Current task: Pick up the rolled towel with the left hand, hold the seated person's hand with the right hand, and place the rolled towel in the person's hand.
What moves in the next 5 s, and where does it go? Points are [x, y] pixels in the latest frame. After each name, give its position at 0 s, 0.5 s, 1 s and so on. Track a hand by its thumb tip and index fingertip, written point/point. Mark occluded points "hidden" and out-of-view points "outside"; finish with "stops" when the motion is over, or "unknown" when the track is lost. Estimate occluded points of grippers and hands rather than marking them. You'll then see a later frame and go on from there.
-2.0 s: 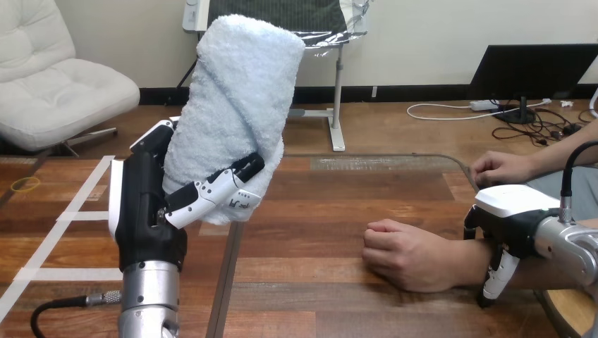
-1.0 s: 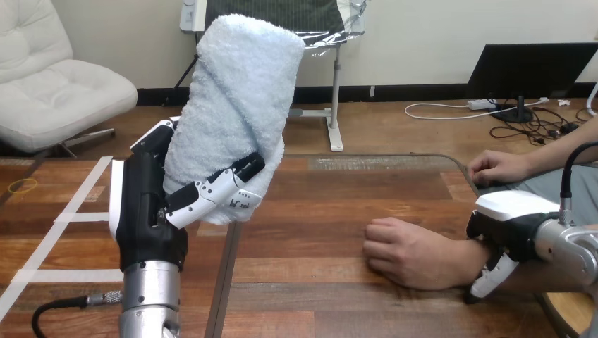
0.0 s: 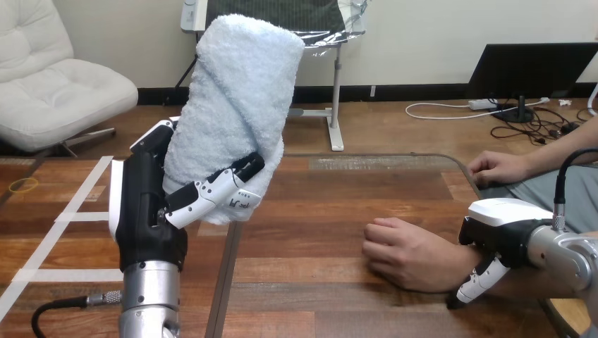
light blue rolled towel: [235, 120] [235, 120] [235, 120] [235, 120] [235, 118] [235, 117] [238, 110] [240, 104] [246, 106] [250, 109] [258, 115]
left robot hand: [260, 160]/[222, 123] [260, 160]/[222, 123] [260, 160]/[222, 123] [260, 160]/[222, 123] [260, 158]/[223, 122] [261, 156]/[223, 120] [263, 150]/[226, 114] [265, 145]/[228, 107] [269, 147]/[234, 108] [271, 149]/[237, 110] [276, 153]/[246, 115]
right robot hand: [450, 306]/[462, 252] [451, 309]/[461, 254] [460, 311]/[461, 254] [469, 313]/[462, 254] [476, 317]/[467, 256] [482, 322]/[472, 259] [481, 310]/[473, 247] [480, 299]/[475, 236] [477, 284]/[473, 220] [472, 268]/[469, 203] [464, 252]/[464, 187]
human hand on the left: [375, 221]/[367, 234] [374, 220]/[366, 234] [373, 220]/[363, 232] [373, 220]/[359, 230] [377, 220]/[359, 230] [382, 220]/[359, 231] [384, 208]/[358, 220] [386, 195]/[358, 209] [385, 175]/[356, 192] [383, 152]/[356, 168] [379, 130]/[357, 144]

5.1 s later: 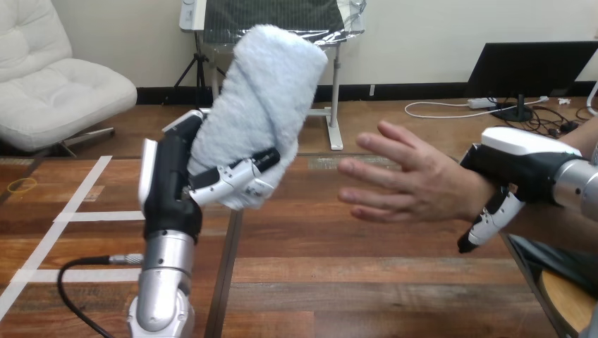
light blue rolled towel: [260, 117] [278, 143] [295, 175] [301, 182] [307, 190] [313, 194] [318, 193] [323, 188] [328, 182] [331, 177] [339, 164]
left robot hand: [278, 154]/[248, 116] [294, 176]/[266, 140] [314, 206]/[289, 168] [322, 214]/[296, 175] [330, 221]/[304, 181] [337, 225]/[310, 185] [341, 224]/[314, 184] [347, 220]/[320, 180] [353, 215]/[324, 174] [354, 208]/[327, 168] [349, 180]/[332, 143]
right robot hand: [462, 249]/[462, 184] [457, 241]/[457, 175] [450, 236]/[451, 169] [448, 238]/[448, 170] [446, 241]/[445, 171] [445, 242]/[443, 172] [444, 243]/[443, 173] [445, 243]/[444, 173] [445, 242]/[445, 171] [444, 239]/[447, 168] [438, 227]/[447, 156]
human hand on the left: [378, 125]/[357, 139] [374, 113]/[352, 122] [364, 113]/[340, 116] [360, 119]/[333, 119] [356, 124]/[326, 122] [355, 128]/[324, 124] [358, 130]/[332, 124] [362, 128]/[339, 120] [366, 124]/[347, 112] [368, 120]/[350, 107] [375, 107]/[358, 91]

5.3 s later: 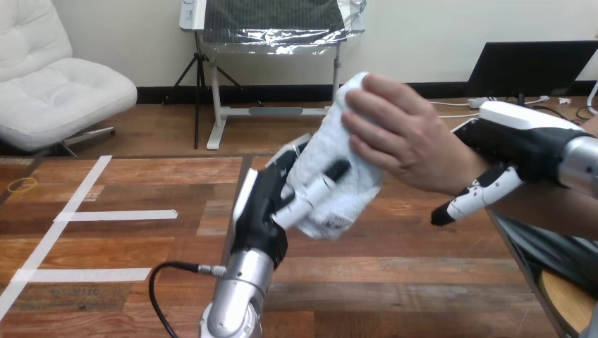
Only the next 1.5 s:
light blue rolled towel: [343, 156] [347, 163] [350, 170] [354, 177]
left robot hand: [347, 163]/[335, 129] [323, 153]/[316, 135] [299, 143]/[297, 141] [275, 134]/[278, 147]
right robot hand: [434, 220]/[447, 149] [434, 213]/[447, 146] [435, 205]/[448, 143] [436, 198]/[448, 140]
human hand on the left: [378, 99]/[363, 81] [383, 105]/[369, 90] [388, 111]/[376, 99] [392, 118]/[383, 107]

